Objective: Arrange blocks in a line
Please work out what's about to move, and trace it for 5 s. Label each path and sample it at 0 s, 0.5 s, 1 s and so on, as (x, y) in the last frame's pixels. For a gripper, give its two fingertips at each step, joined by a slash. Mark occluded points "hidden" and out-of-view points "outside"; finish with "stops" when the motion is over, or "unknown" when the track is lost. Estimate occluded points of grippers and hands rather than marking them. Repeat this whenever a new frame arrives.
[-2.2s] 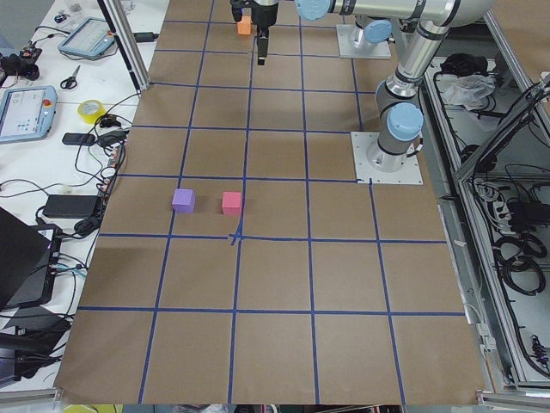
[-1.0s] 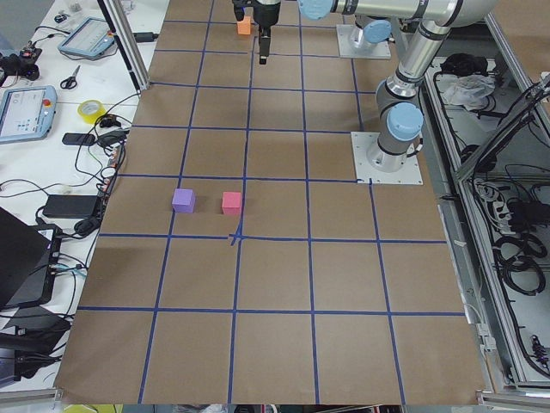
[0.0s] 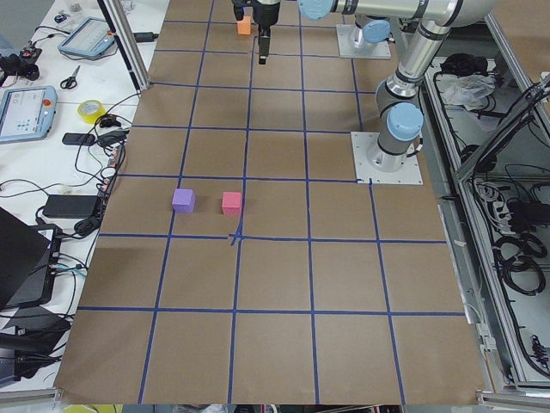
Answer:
robot's right gripper: outside outside (250, 5)/outside (247, 16)/(249, 6) (242, 23)/(243, 13) (242, 25)/(243, 15) (242, 24)/(243, 14) (245, 30)/(244, 20) (242, 33)/(242, 27) (240, 23)/(240, 18) (232, 8)/(233, 3)

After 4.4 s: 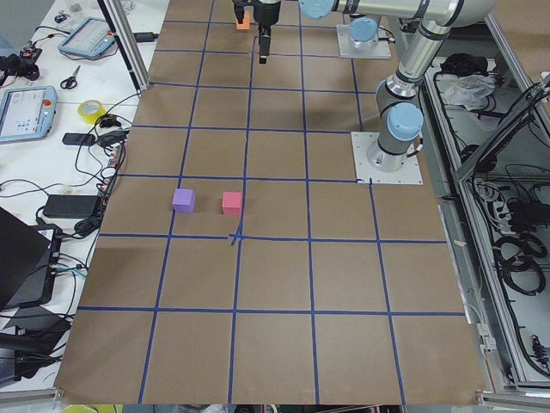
orange block: (243, 21) (236, 23) (228, 26) (227, 46) (227, 70) (227, 87) (229, 92) stops
robot's right gripper: (241, 26)/(240, 22) (233, 7)/(234, 2) (226, 25)/(227, 19) (222, 56)/(221, 49) (221, 81)/(221, 74) (227, 95)/(227, 87) (229, 98)/(229, 90) (227, 91)/(226, 79) (226, 62)/(221, 50) (237, 21)/(229, 9) (242, 3)/outside

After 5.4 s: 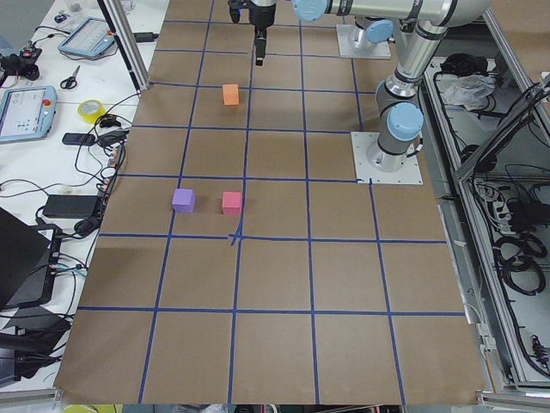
orange block: (230, 95) (230, 95) (230, 95) (230, 95) (230, 95) (229, 96) (224, 101) (219, 109) (215, 134) (211, 159) (208, 177)
robot's left gripper: (259, 66)/(258, 50) (234, 80)/(234, 62) (221, 86)/(220, 68) (223, 89)/(222, 73) (228, 96)/(227, 81) (229, 103)/(228, 91) (226, 99)/(226, 92) (214, 114)/(215, 107) (202, 142)/(203, 134) (202, 169)/(204, 159) (202, 181)/(205, 172)
robot's right gripper: (246, 3)/outside (252, 2)/outside outside outside outside outside outside outside stops

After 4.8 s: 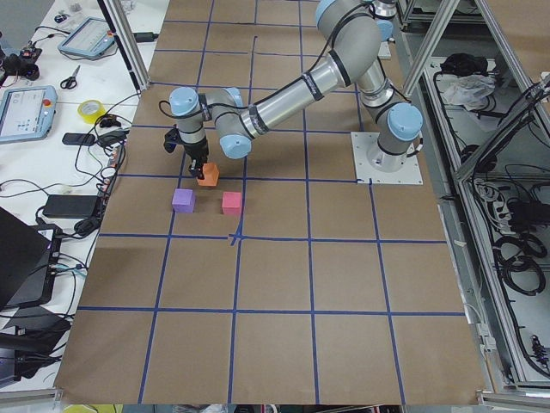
orange block: (208, 175) (207, 180) (208, 189) (208, 199) stops
robot's left gripper: (202, 179)/(205, 170) (201, 184)/(205, 175) (202, 199)/(205, 189) (202, 204)/(205, 194) (202, 205)/(204, 195) (202, 206)/(205, 196) (203, 207)/(205, 197) (203, 209)/(207, 195) (198, 207)/(204, 187) (212, 170)/(218, 149) (230, 101)/(234, 82)

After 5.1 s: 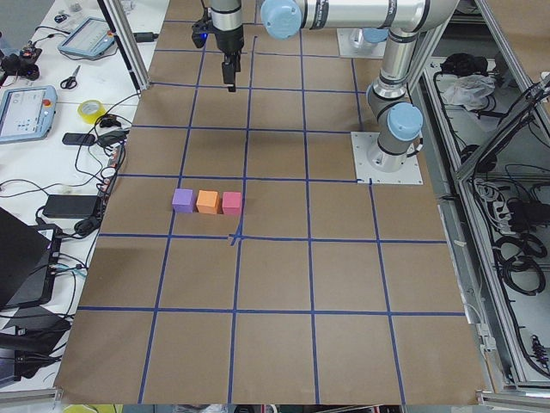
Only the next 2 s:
robot's left gripper: (233, 92)/(237, 73) (249, 66)/(256, 50) (255, 61)/(254, 45) stops

